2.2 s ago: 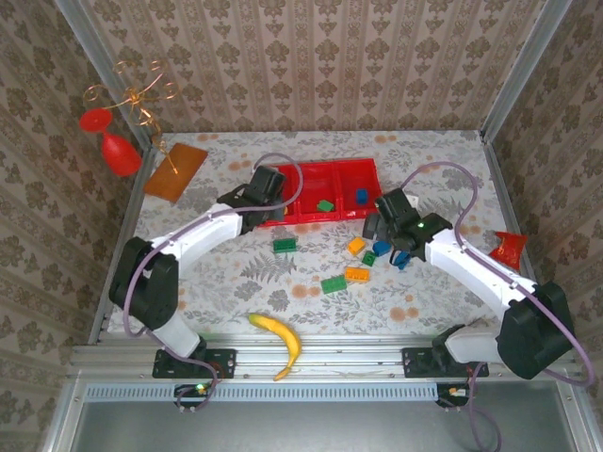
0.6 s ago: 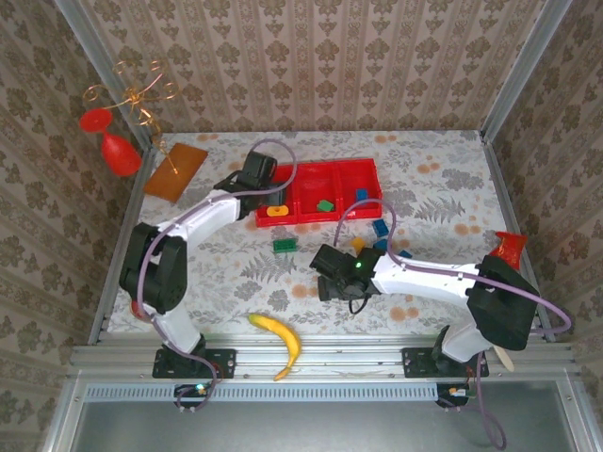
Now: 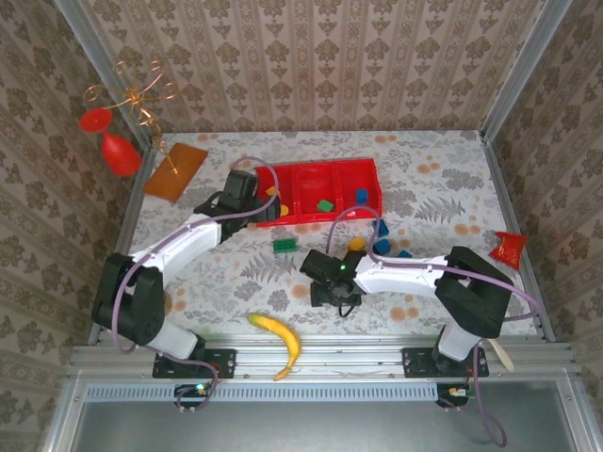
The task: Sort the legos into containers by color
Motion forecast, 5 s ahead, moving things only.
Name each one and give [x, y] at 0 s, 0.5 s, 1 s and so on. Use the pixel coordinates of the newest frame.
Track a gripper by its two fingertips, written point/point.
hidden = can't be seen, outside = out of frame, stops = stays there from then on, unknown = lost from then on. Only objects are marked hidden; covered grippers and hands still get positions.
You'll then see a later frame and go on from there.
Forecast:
robot's left gripper: [240, 206]/[272, 204] [227, 212]/[260, 208] [222, 214]/[255, 209] [222, 215]/[254, 211] [220, 217]/[253, 212] stops
robot's right gripper: [321, 299]/[346, 298] [309, 293]/[338, 291] [301, 283]/[330, 279] [304, 274]/[330, 271] [308, 271]/[326, 268] [312, 270]/[322, 268] [313, 269]/[322, 267] [316, 232]/[326, 230] [314, 195]/[324, 194] [309, 184]/[318, 183] [304, 184]/[320, 182]

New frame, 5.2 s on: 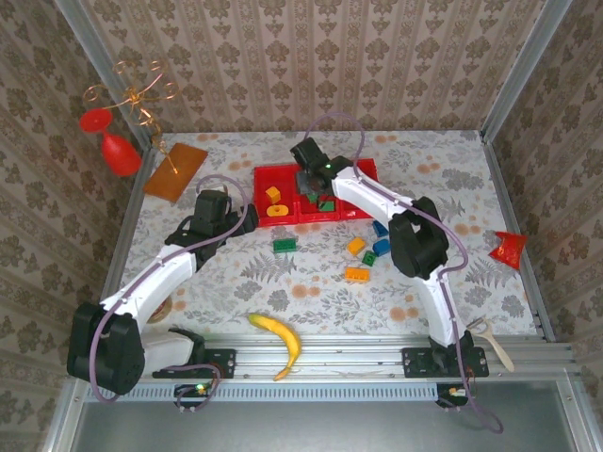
robot's right gripper: [305, 184]/[322, 181] [324, 190]/[348, 188] [364, 213]/[392, 214] [378, 223]/[404, 223] [375, 231]/[397, 230] [376, 229]/[394, 230] [380, 229]/[389, 230] [396, 230]/[405, 232] [395, 216]/[405, 218] [366, 197]/[376, 198] [355, 188]/[364, 188]

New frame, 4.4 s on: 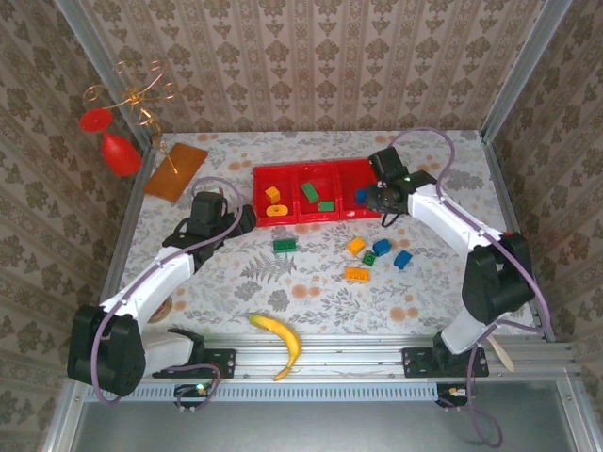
long dark green brick: [285, 245] [285, 245] [285, 245] [285, 245] [285, 245] [285, 245] hidden hidden hidden hidden [284, 259]
robot's left gripper: [216, 223]/[247, 213] [215, 222]/[246, 212] [215, 224]/[246, 214] [215, 224]/[245, 214] [215, 224]/[245, 214] [216, 226]/[247, 216] [245, 240]/[276, 237] [262, 246]/[293, 247] [262, 244]/[294, 245] [264, 243]/[296, 246] [267, 245]/[293, 248]
robot's right gripper: [374, 202]/[384, 203] [356, 189]/[366, 189] [354, 189]/[363, 188] [351, 186]/[363, 186] [347, 184]/[363, 184] [355, 187]/[373, 186] [374, 213]/[401, 216] [387, 218]/[422, 226] [394, 217]/[429, 228] stops

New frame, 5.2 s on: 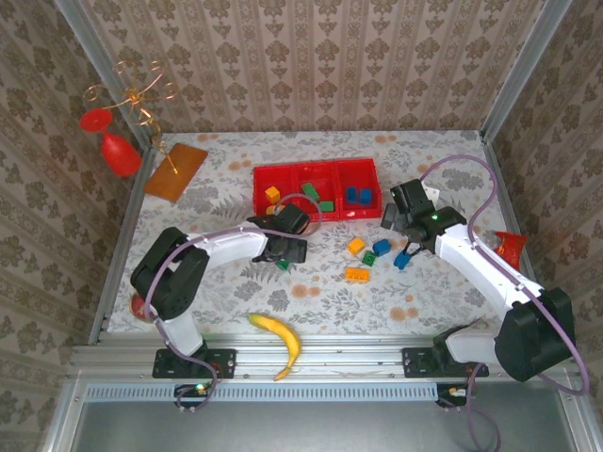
long dark green brick: [284, 259] hidden hidden hidden hidden hidden [306, 201] stops
robot's left gripper: [271, 249]/[297, 253] [281, 258]/[294, 261] [285, 259]/[292, 260] [293, 235]/[300, 237] [308, 195]/[315, 197] [306, 181]/[314, 184] [302, 177]/[319, 182] [287, 169]/[315, 175] [255, 191]/[290, 195] [227, 212]/[262, 209] [225, 214]/[259, 208]
robot's right gripper: [395, 217]/[430, 227] [395, 217]/[430, 227] [395, 217]/[430, 227] [398, 220]/[432, 232] [405, 235]/[439, 249] [406, 249]/[439, 265] [404, 252]/[436, 268] [396, 258]/[425, 272] [393, 259]/[421, 272] [391, 259]/[416, 270] [392, 263]/[413, 271]

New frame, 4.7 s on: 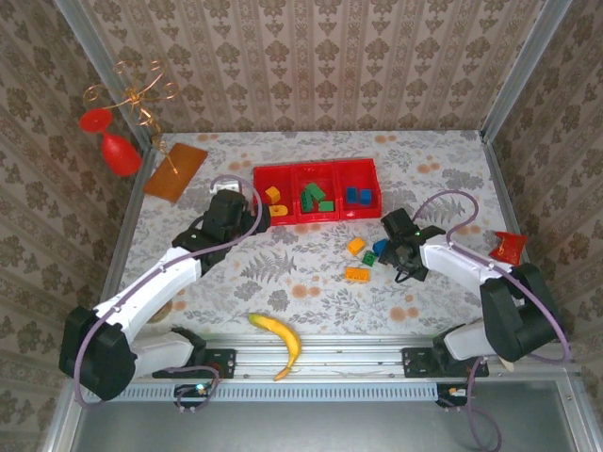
robot's right gripper: [391, 259]/[415, 270] [393, 264]/[412, 272] [395, 265]/[408, 270] [396, 265]/[406, 269] [396, 262]/[406, 266] [391, 242]/[401, 246] [361, 196]/[371, 197] [356, 186]/[367, 186] [356, 187]/[372, 187] [369, 202]/[388, 204] [376, 244]/[402, 249]

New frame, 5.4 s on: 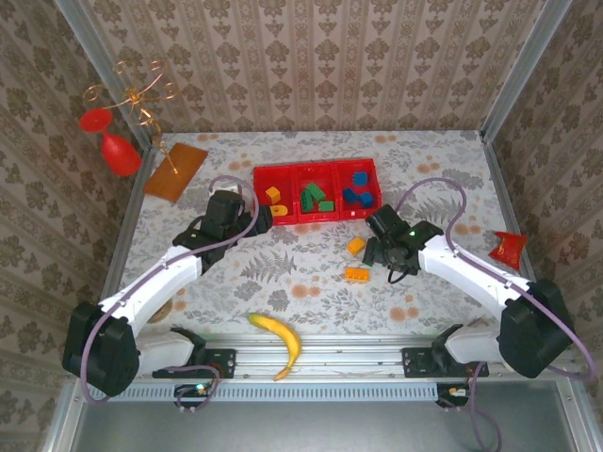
robot's right gripper: [374, 256]/[403, 263] [364, 260]/[391, 266] [356, 259]/[382, 265] [354, 258]/[378, 262] [358, 257]/[377, 261] [360, 257]/[377, 260] [364, 257]/[379, 261] [367, 258]/[378, 260] [370, 254]/[381, 257] [350, 222]/[360, 223] [322, 196]/[332, 195]

